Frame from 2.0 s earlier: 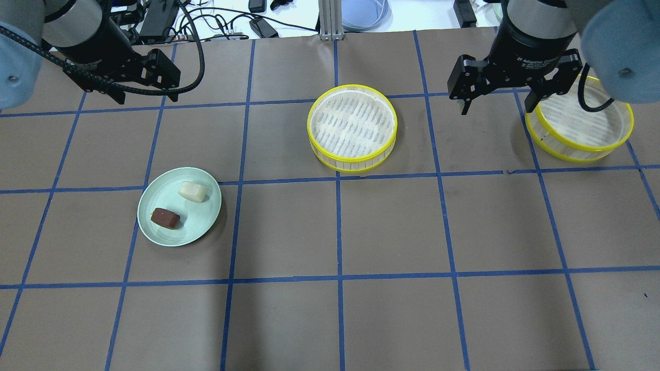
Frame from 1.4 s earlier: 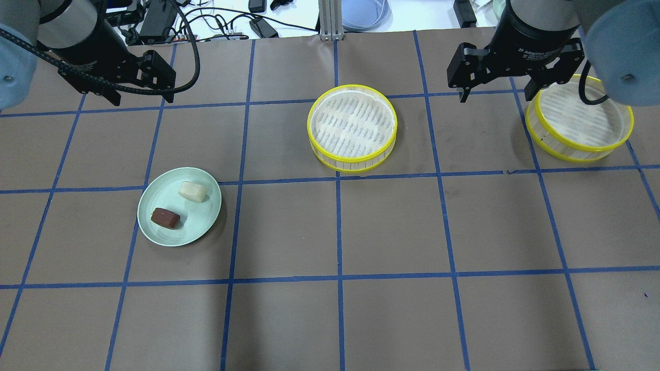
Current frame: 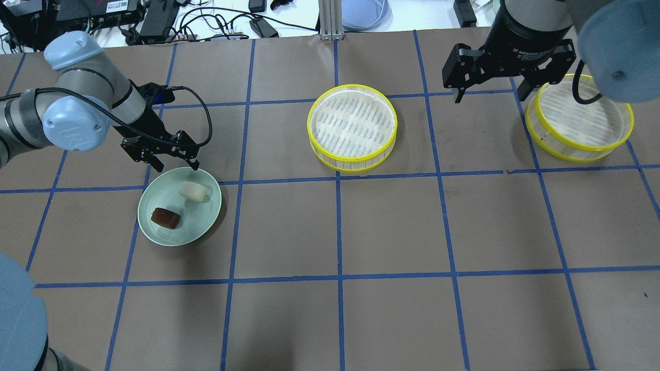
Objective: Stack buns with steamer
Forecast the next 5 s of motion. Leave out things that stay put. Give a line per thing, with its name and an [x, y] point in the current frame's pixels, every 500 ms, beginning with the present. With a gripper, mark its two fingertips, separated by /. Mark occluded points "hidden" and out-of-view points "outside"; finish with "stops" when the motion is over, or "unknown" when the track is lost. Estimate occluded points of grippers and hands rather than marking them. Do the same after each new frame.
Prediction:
white bun: [193, 192] [193, 192] [194, 192] [189, 160] [220, 124] [276, 109] [313, 113] [321, 127] stops
yellow-rimmed steamer basket: [580, 117] [580, 117] [580, 117] [580, 117] [580, 117] [580, 117] [580, 117] [577, 118] [581, 125] [585, 122] [561, 104]
robot's left gripper: [164, 170]/[196, 168] [177, 186]/[205, 185] [189, 191]/[199, 191] [181, 159]/[186, 158] [210, 121]/[214, 118] [271, 109]/[274, 106] [308, 114]/[310, 110] [317, 126]/[322, 119] [310, 129]/[328, 105] [268, 104]/[295, 78] [197, 130]/[229, 114]
robot's right gripper: [458, 98]/[516, 97] [470, 97]/[526, 95] [519, 85]/[570, 81] [589, 78]/[634, 72] [615, 93]/[653, 88] [611, 111]/[645, 107] [613, 118]/[641, 115] [619, 121]/[630, 120] [625, 121]/[628, 121] [630, 116]/[633, 116] [612, 102]/[615, 102]

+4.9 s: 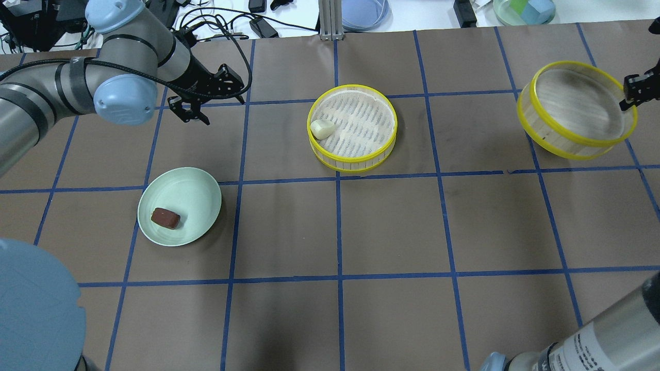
brown bun: [165, 218] [165, 218] [165, 218] [165, 219] [166, 219] [165, 219] [165, 198] [165, 178] [166, 159] stops
yellow-rimmed steamer basket: [576, 109] [509, 86] [437, 83] [369, 89] [349, 99] [354, 104] [354, 108] [355, 111] stops
robot's left gripper: [210, 121]/[242, 102] [160, 163]/[195, 155] [154, 197]/[188, 195] [159, 214]/[192, 213] [152, 219]/[185, 219] [157, 214]/[179, 214] [164, 200]/[171, 199] [164, 173]/[170, 172] [164, 155]/[169, 154] stops
robot's right gripper: [624, 107]/[627, 107] [561, 83]/[564, 83] [486, 82]/[490, 83] [413, 97]/[416, 98] [397, 107]/[401, 108] [401, 110]/[405, 111] [401, 113]/[405, 114] [401, 118]/[404, 119] [398, 119]/[401, 120] [397, 121]/[401, 121] [391, 119]/[407, 122]

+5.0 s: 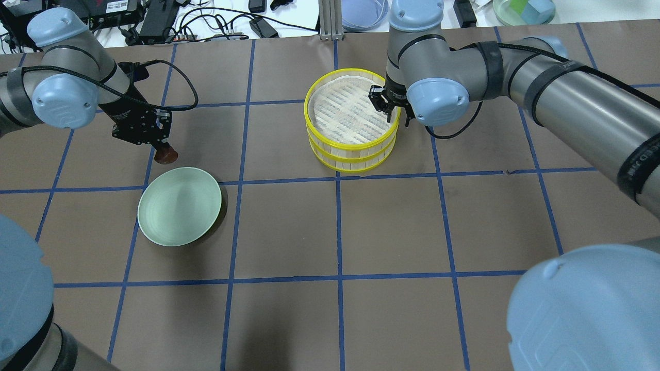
brown bun: [165, 155] [197, 132] [229, 109] [266, 86] [304, 91] [317, 100] [319, 105] stops
robot's left gripper: [163, 150]/[167, 149] [171, 136]/[175, 134] [214, 106]/[218, 103] [259, 85]/[262, 81] [299, 92]/[301, 87] [311, 101]/[313, 96] [308, 111]/[317, 91] [284, 105]/[307, 74] [205, 101]/[242, 86] [156, 107]/[201, 96] [139, 118]/[189, 107]
robot's right gripper: [391, 119]/[408, 122] [390, 106]/[419, 112] [394, 107]/[433, 113] [406, 125]/[462, 128] [412, 130]/[468, 125] [422, 121]/[477, 115] [422, 119]/[478, 115] [423, 118]/[479, 115] [422, 113]/[478, 109] stops

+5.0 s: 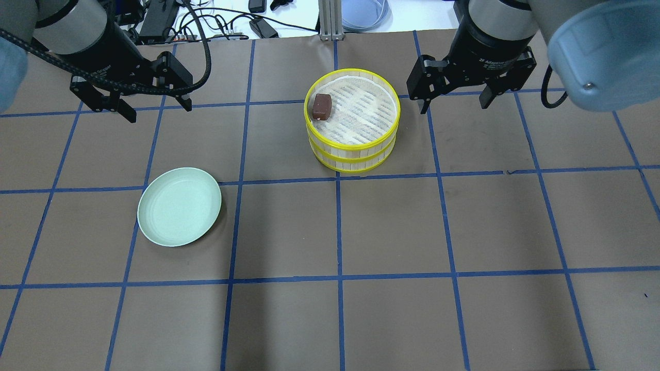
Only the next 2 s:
robot's left gripper: [139, 119]/[189, 108] [126, 137]/[180, 129] [124, 141]/[178, 134] stops

